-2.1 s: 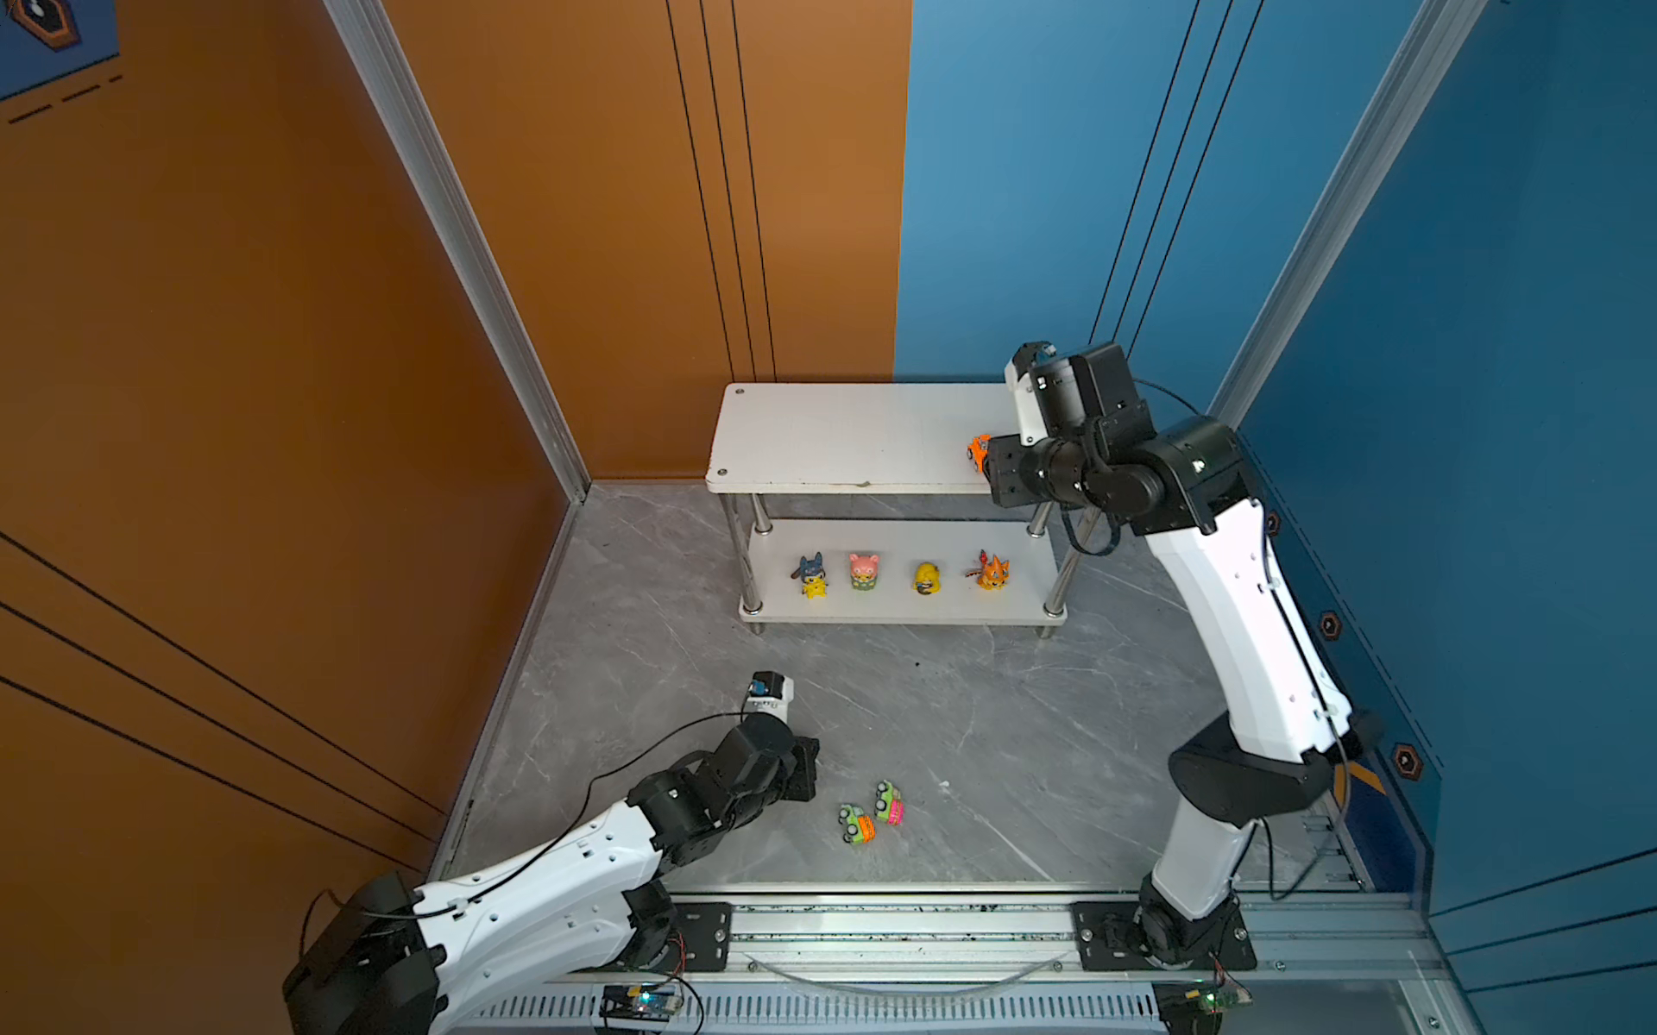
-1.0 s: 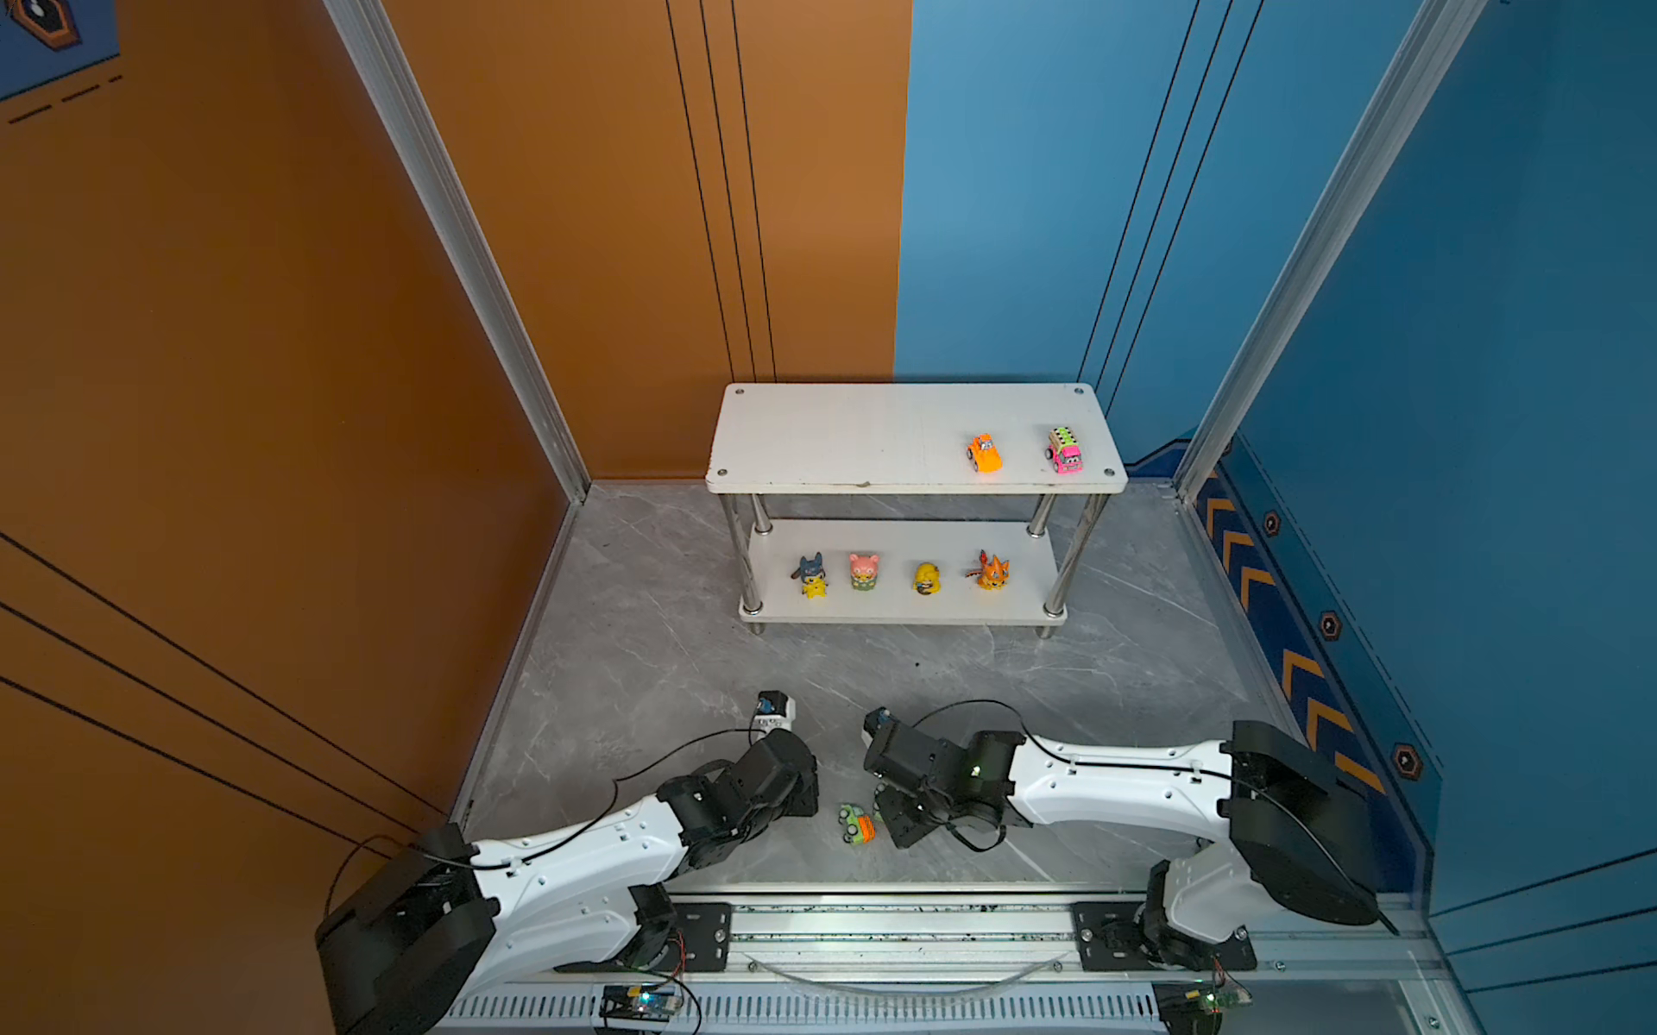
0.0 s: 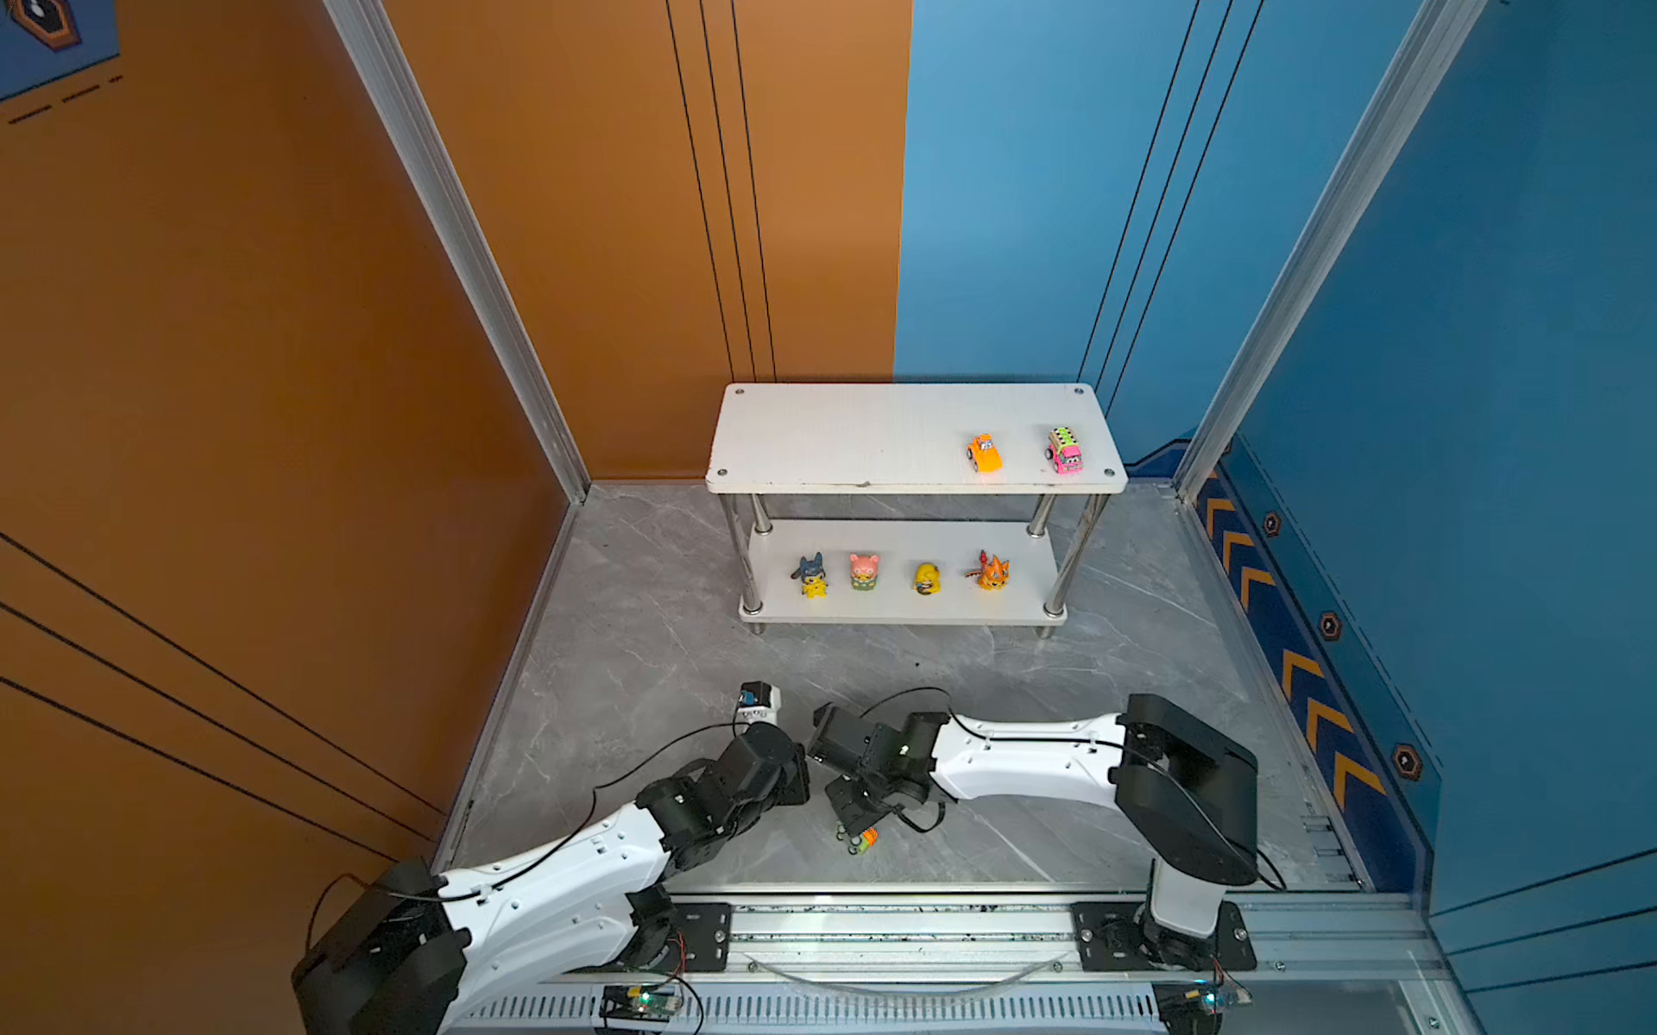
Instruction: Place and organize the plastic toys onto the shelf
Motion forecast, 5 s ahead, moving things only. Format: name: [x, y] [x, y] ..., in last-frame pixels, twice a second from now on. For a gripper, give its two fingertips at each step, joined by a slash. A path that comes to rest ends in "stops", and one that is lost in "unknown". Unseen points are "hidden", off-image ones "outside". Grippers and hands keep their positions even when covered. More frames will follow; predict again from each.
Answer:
pink and green toy car: hidden hidden [844, 768] [841, 766] hidden [841, 768] [837, 802] [836, 808] [838, 811] [841, 816] [839, 801]
robot's left gripper: [799, 752]/[803, 752] [801, 748]/[806, 748] [803, 730]/[827, 729] [817, 703]/[821, 703] [821, 696]/[838, 696] [794, 691]/[829, 687] [779, 686]/[814, 680] [812, 697]/[817, 698] [840, 766]/[841, 766] [836, 796]/[836, 796] [845, 784]/[846, 784]
robot's right gripper: [850, 803]/[851, 802] [865, 805]/[866, 804] [867, 774]/[868, 773] [870, 741]/[871, 740] [844, 798]/[846, 796] [819, 764]/[821, 763] [832, 801]/[833, 799] [878, 793]/[879, 792] [891, 801]/[892, 800] stops

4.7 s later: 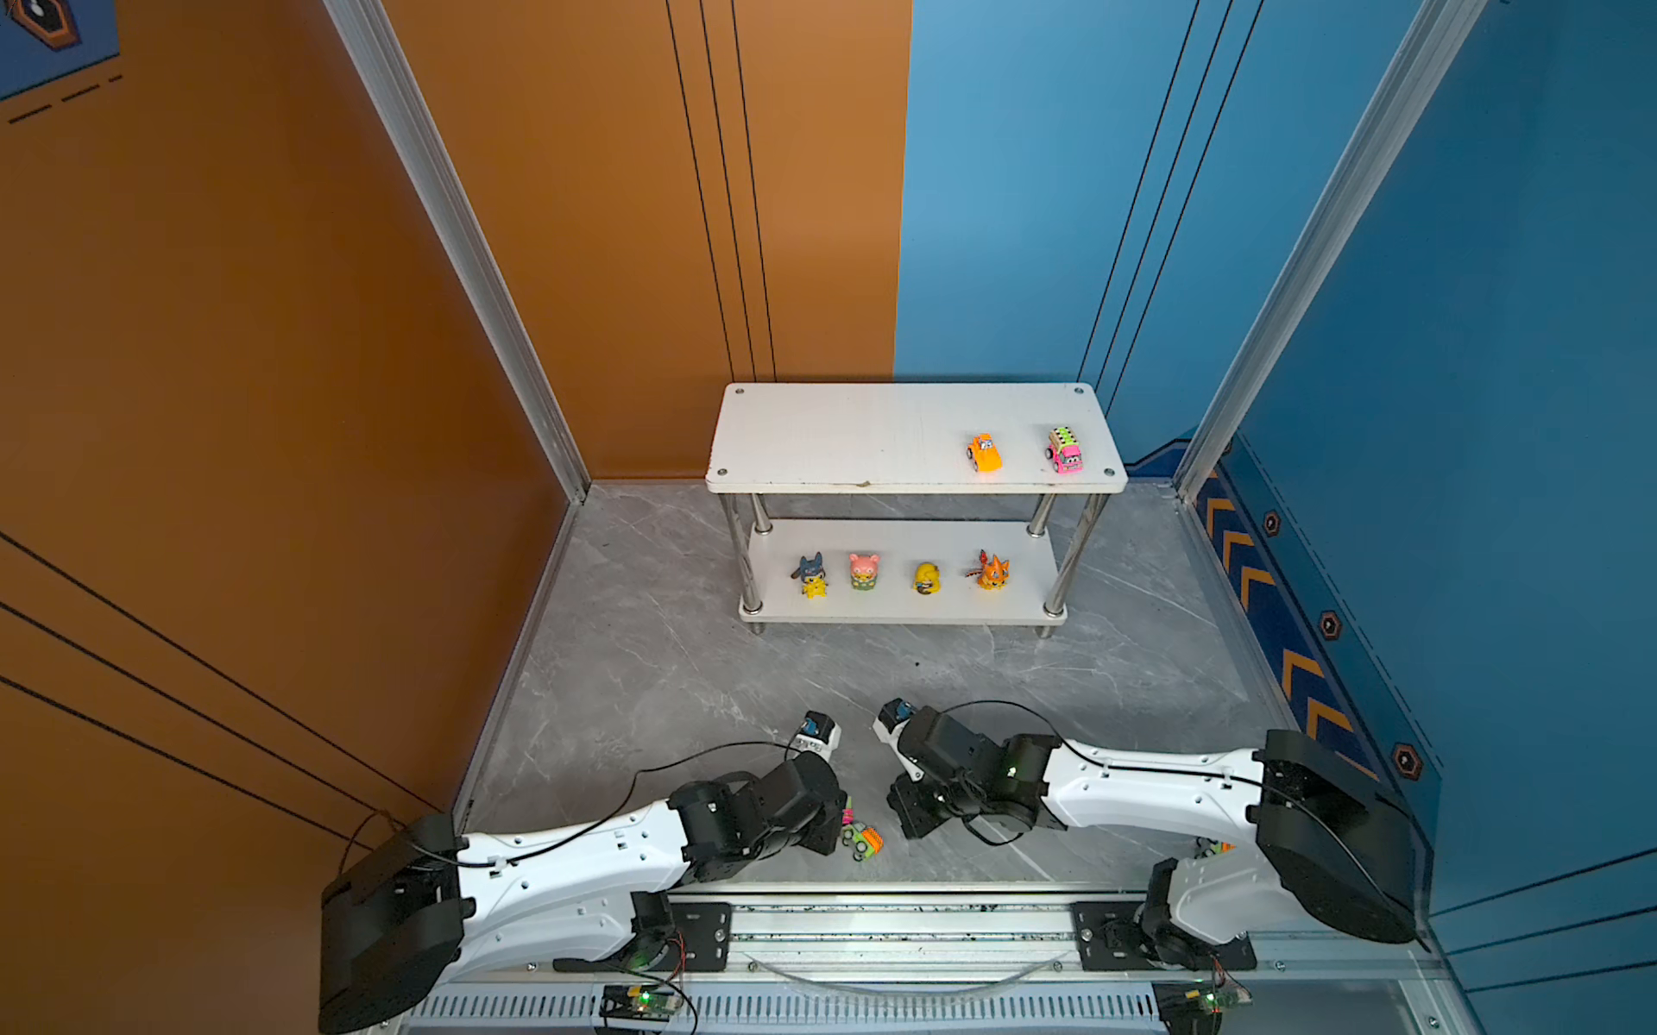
pink and green toy car: [841, 818] [838, 790] [835, 778] [834, 776] [834, 774] [848, 767] hidden hidden hidden hidden hidden
robot's left gripper: [838, 800]/[839, 801] [836, 765]/[837, 765] [816, 744]/[817, 744] [791, 775]/[843, 795] [816, 780]/[848, 796] [824, 765]/[859, 783] [848, 761]/[862, 769] [891, 574]/[911, 581] [922, 443]/[943, 446] [897, 431]/[917, 433] [905, 444]/[925, 446]
robot's right gripper: [891, 804]/[892, 803] [891, 805]/[893, 804] [896, 800]/[897, 799] [897, 801]/[898, 800] [899, 799]/[900, 798] [899, 798]/[901, 797] [904, 797]/[906, 796] [914, 799]/[915, 798] [922, 807]/[923, 807] stops

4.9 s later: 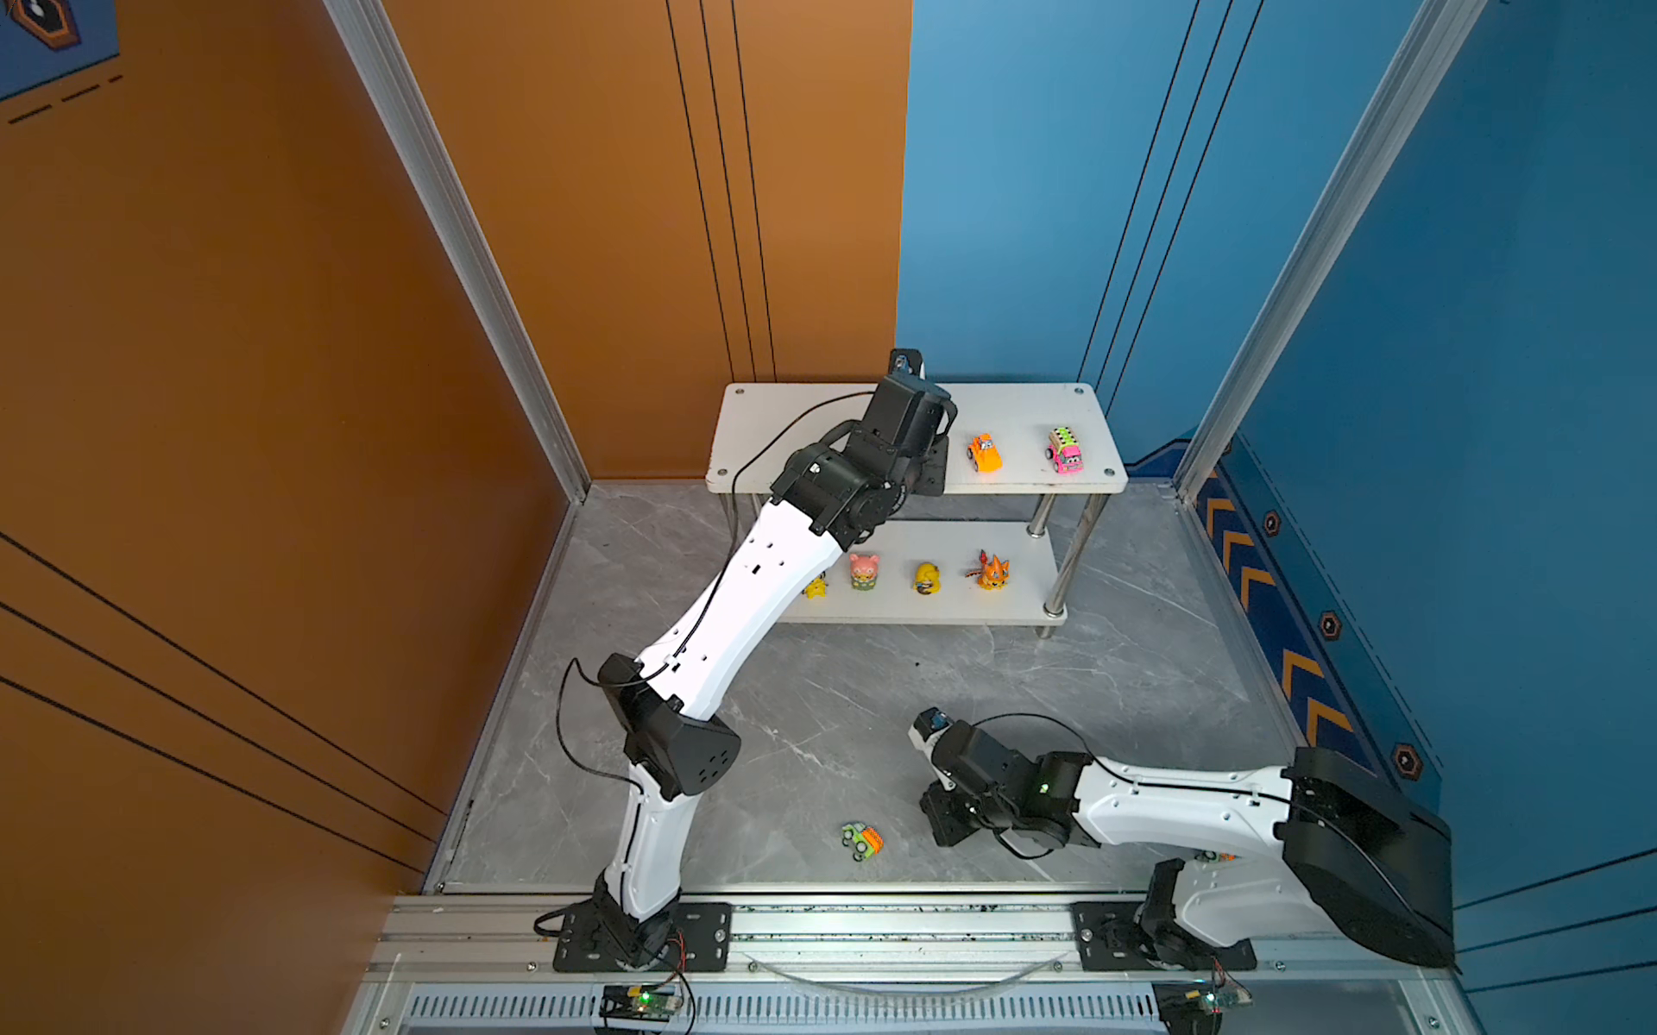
orange and green toy car: [862, 841] [862, 841] [862, 841] [862, 841] [846, 804] [834, 781] [826, 763] [826, 761] stops
robot's left gripper: [906, 444]/[925, 446] [890, 446]/[930, 449] [910, 431]/[962, 438] [781, 603]/[821, 611] [756, 716]/[780, 717] [756, 735]/[766, 734] [717, 719]/[728, 716] [721, 726]/[733, 723] [721, 729]/[734, 725] [723, 730]/[737, 726] [737, 730]/[761, 724]
robot's right gripper: [923, 807]/[925, 806] [930, 810]/[931, 809] [932, 805]/[934, 804] [915, 851]/[916, 850] [858, 846]/[859, 845] [839, 729]/[840, 728] [827, 773]/[828, 772] [832, 767]/[834, 766] [831, 759]/[832, 758] [822, 757]/[824, 756] [855, 777]/[856, 776]

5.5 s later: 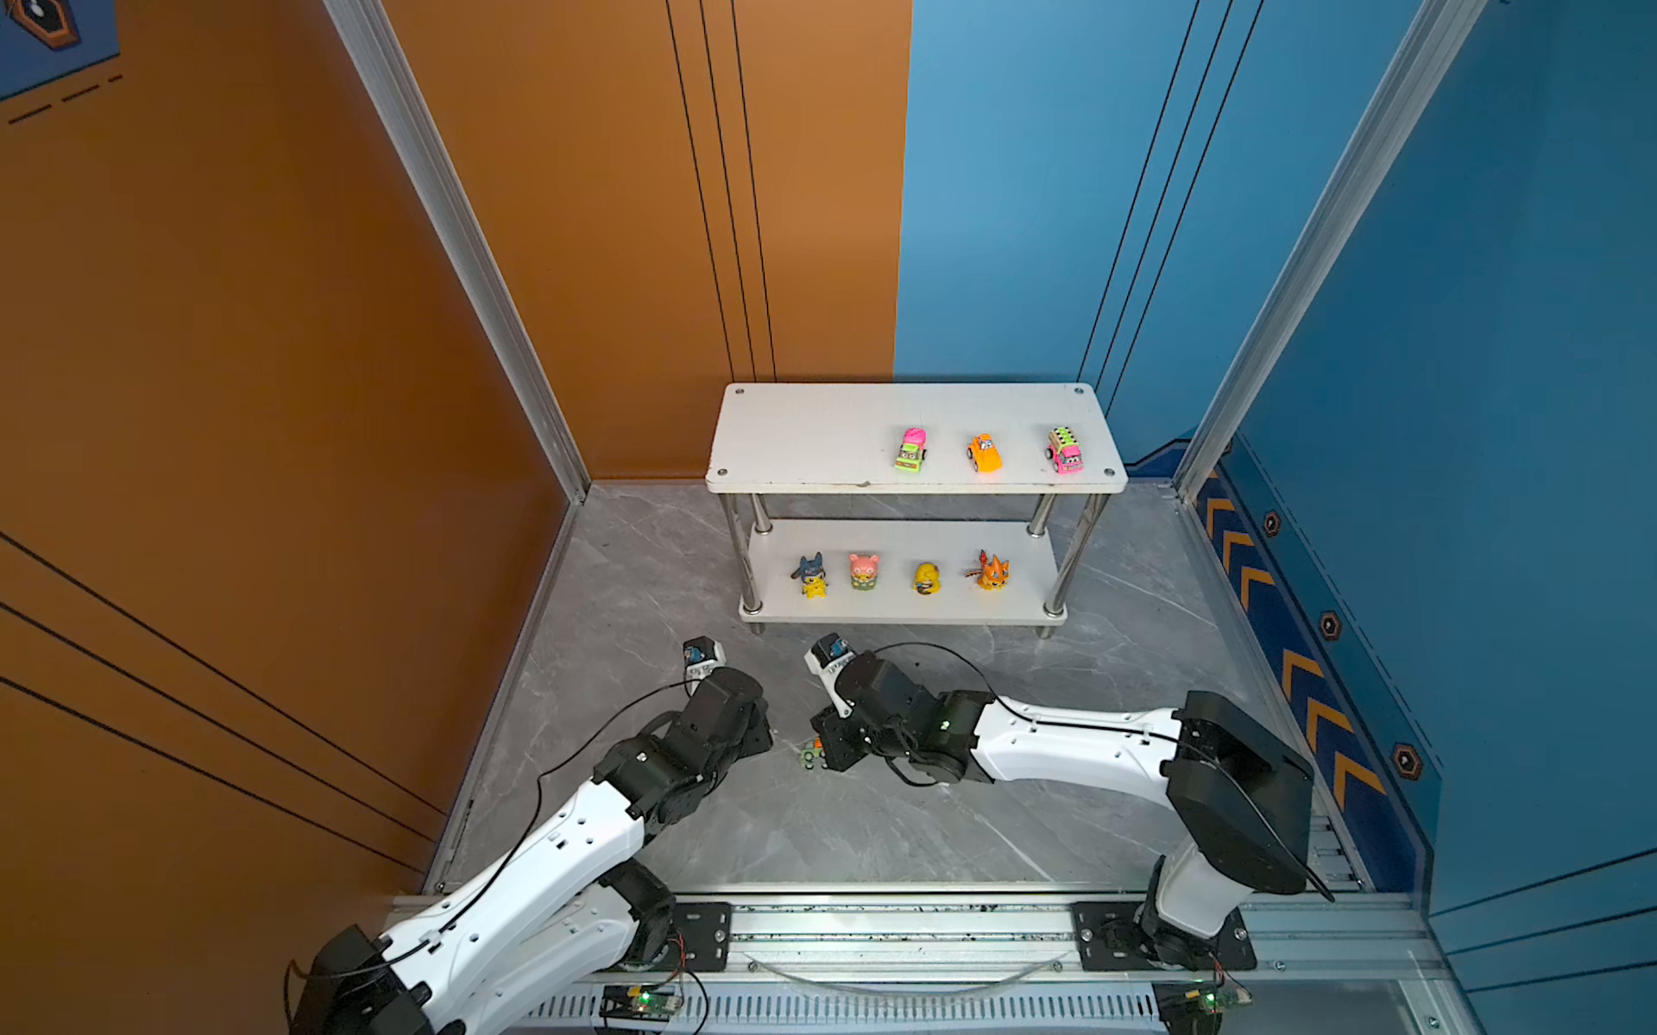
robot's left gripper: [735, 711]/[757, 705] [725, 707]/[747, 700] [720, 707]/[743, 700] [729, 713]/[758, 704] [798, 736]/[851, 749] [820, 733]/[876, 767] [812, 762]/[860, 798] [818, 772]/[846, 791] [826, 760]/[851, 779] [815, 755]/[840, 770] [790, 719]/[809, 721]
robot's right gripper: [814, 724]/[815, 723] [817, 743]/[819, 742] [815, 753]/[816, 752] [846, 792]/[847, 791] [903, 774]/[904, 773] [950, 740]/[951, 739] stops

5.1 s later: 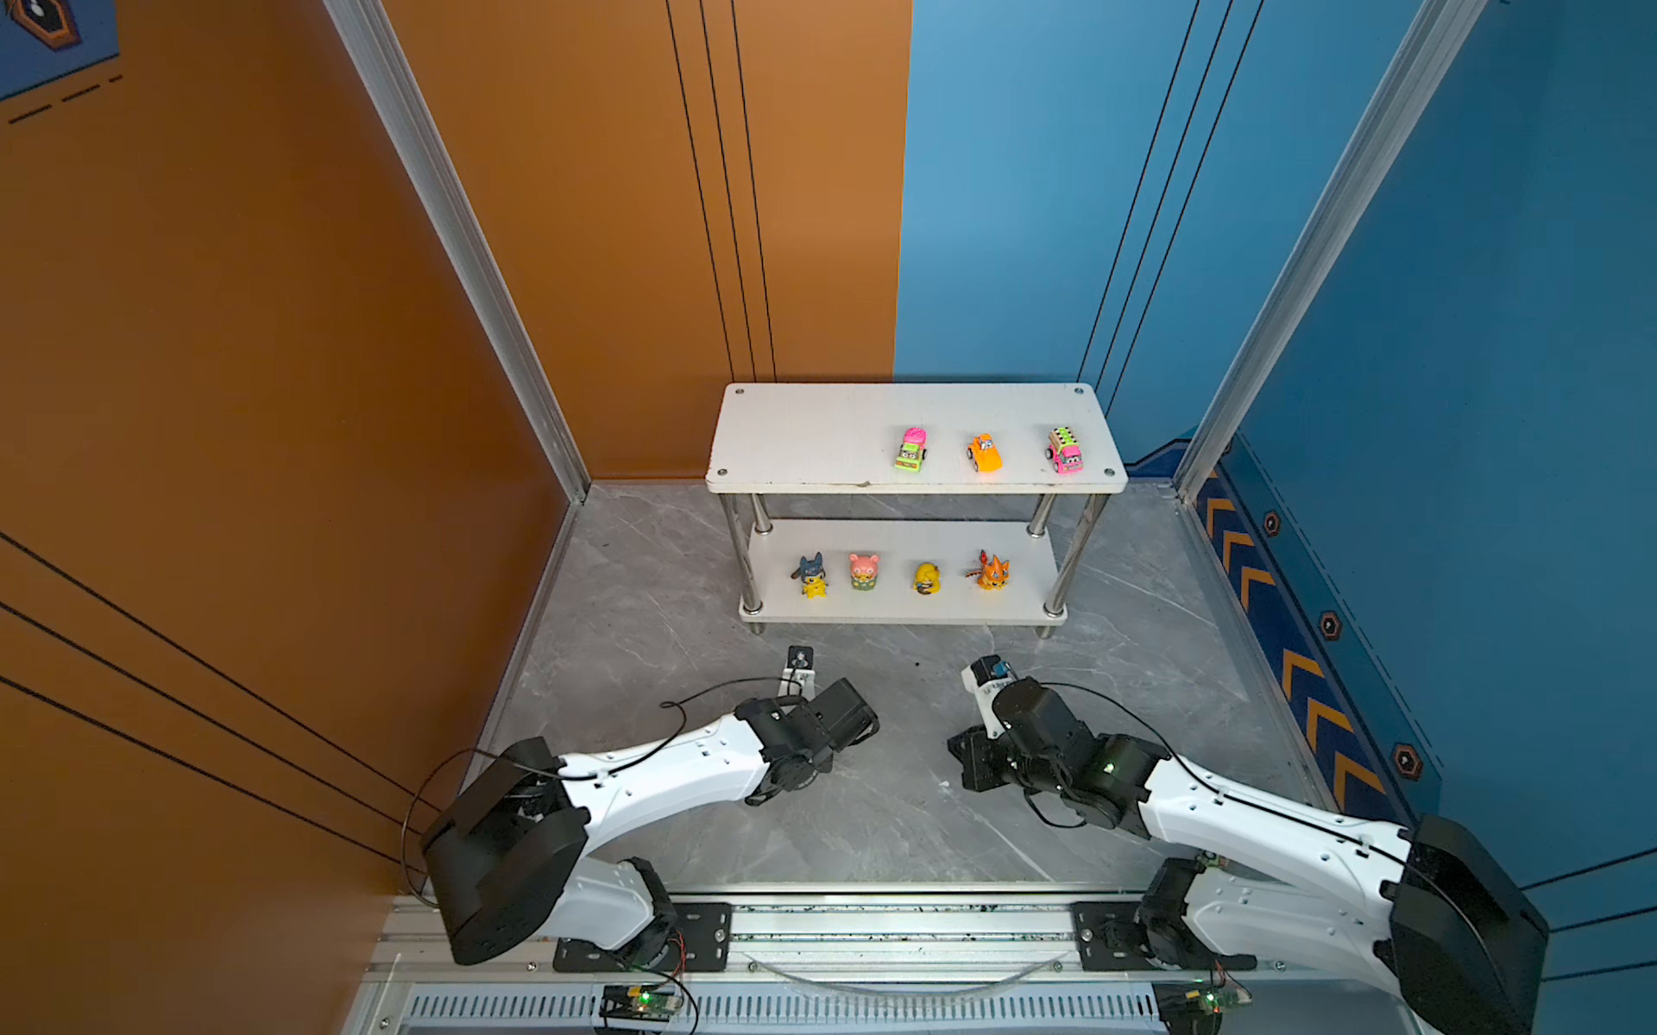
robot's left gripper: [782, 728]/[800, 730] [784, 725]/[803, 725] [776, 725]/[812, 724] [774, 742]/[813, 742] [788, 750]/[807, 750] [831, 655]/[849, 656] [846, 442]/[867, 442] [854, 435]/[873, 436] [833, 447]/[852, 448] stops

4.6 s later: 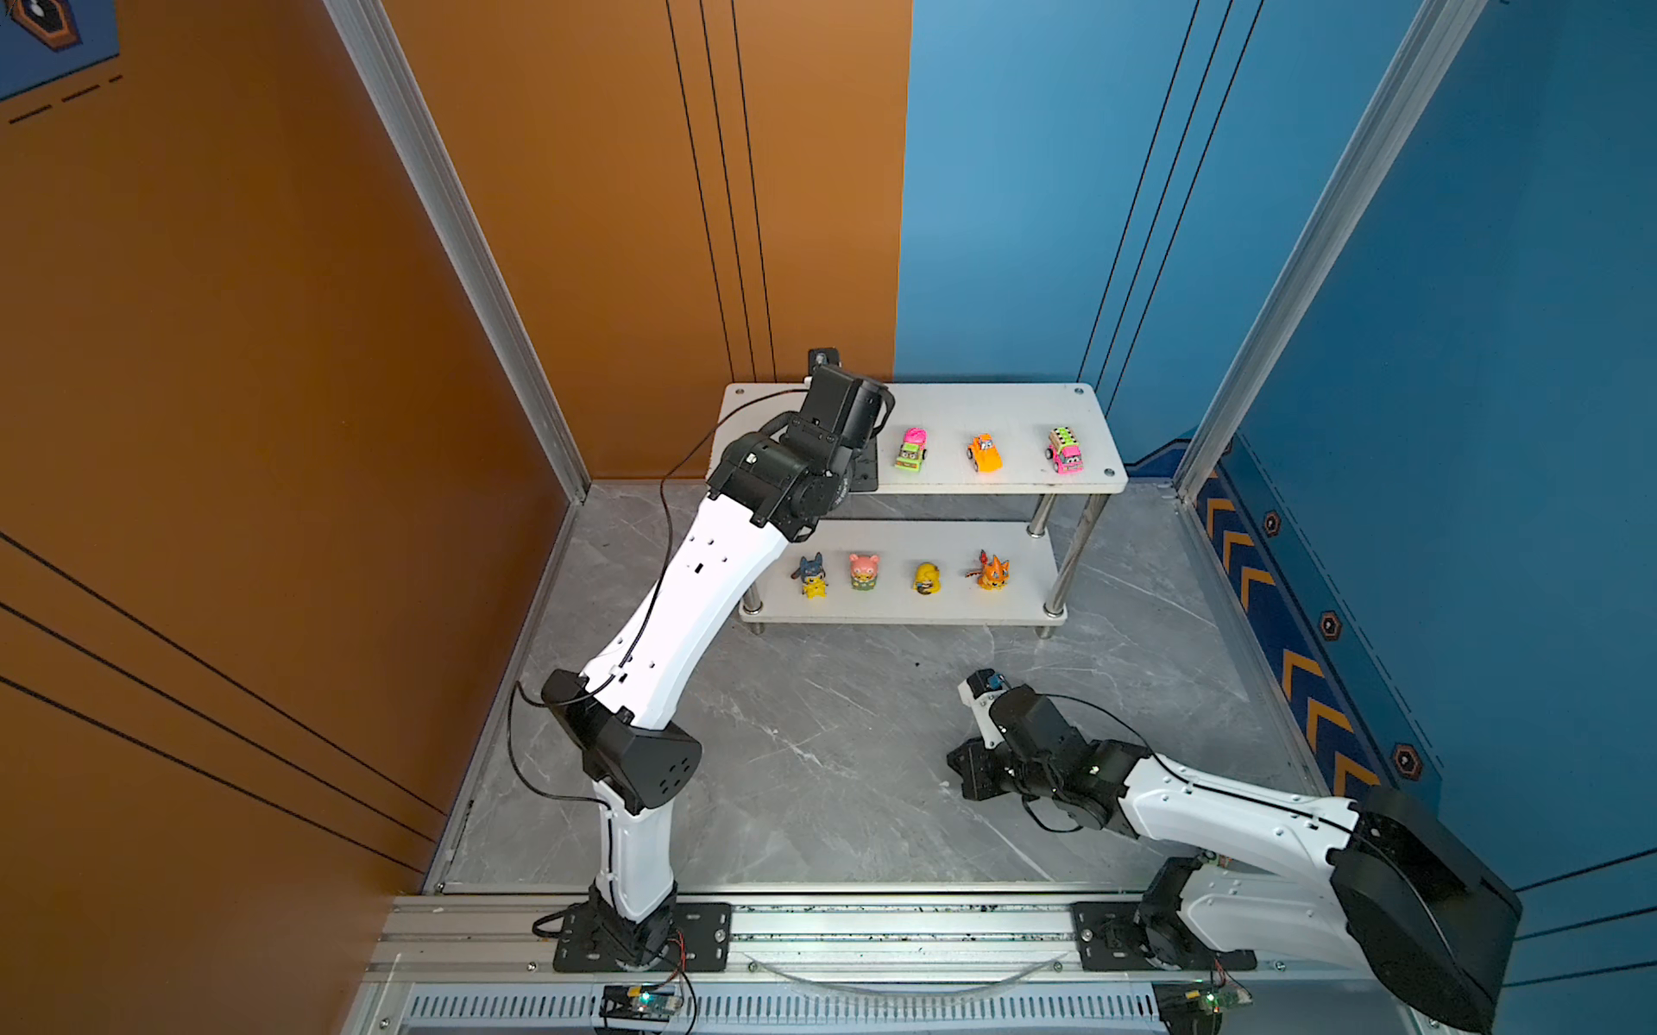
robot's left gripper: [822, 449]/[850, 448] [825, 451]/[856, 450] [818, 441]/[852, 440] [830, 445]/[852, 444] [833, 449]/[855, 449] [818, 450]/[856, 448] [819, 447]/[872, 449] [806, 587]/[850, 596] [872, 627]/[910, 641] [885, 630]/[922, 642] [888, 633]/[925, 646]
robot's right gripper: [949, 761]/[950, 760] [949, 758]/[950, 758] [953, 755]/[954, 755] [958, 758]/[959, 758] [961, 759]/[962, 759] [964, 758]/[966, 758] [1023, 732]/[1042, 732] [1103, 730]/[1176, 767] [1183, 751]/[1239, 820] [1243, 799]/[1274, 882] [1209, 793]/[1231, 860]

